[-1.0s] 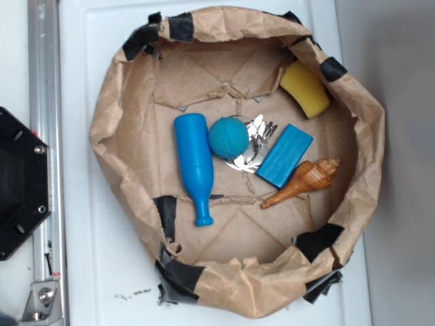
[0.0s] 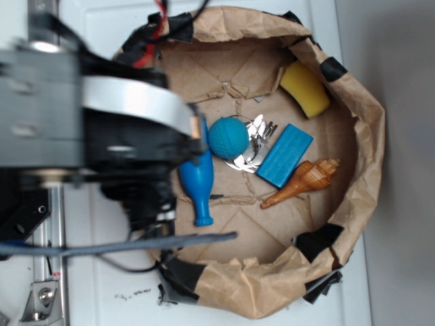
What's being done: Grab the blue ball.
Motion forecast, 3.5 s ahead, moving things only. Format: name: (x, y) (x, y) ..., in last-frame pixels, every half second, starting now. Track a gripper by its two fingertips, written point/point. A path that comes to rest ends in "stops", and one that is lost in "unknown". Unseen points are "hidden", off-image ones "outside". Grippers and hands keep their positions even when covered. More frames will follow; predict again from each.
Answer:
blue dimpled ball: (228, 138) hidden hidden hidden hidden (237, 141) hidden (228, 143)
blue plastic bottle: (194, 165) hidden (209, 165) (201, 166) (192, 166) (192, 165) (192, 161) (188, 160)
blue rectangular block: (285, 156) (286, 154) (293, 147) stops
bunch of silver keys: (251, 145) (250, 146) (247, 150) (247, 153) (247, 156) (247, 158) (245, 169) (245, 169)
robot's right gripper: (155, 105)/(162, 184) (231, 128)/(226, 190) (255, 144)/(248, 186) (241, 142)/(235, 168) (252, 131)/(247, 160) (235, 133)/(222, 189) (239, 153)/(228, 193) (242, 147)/(233, 177)

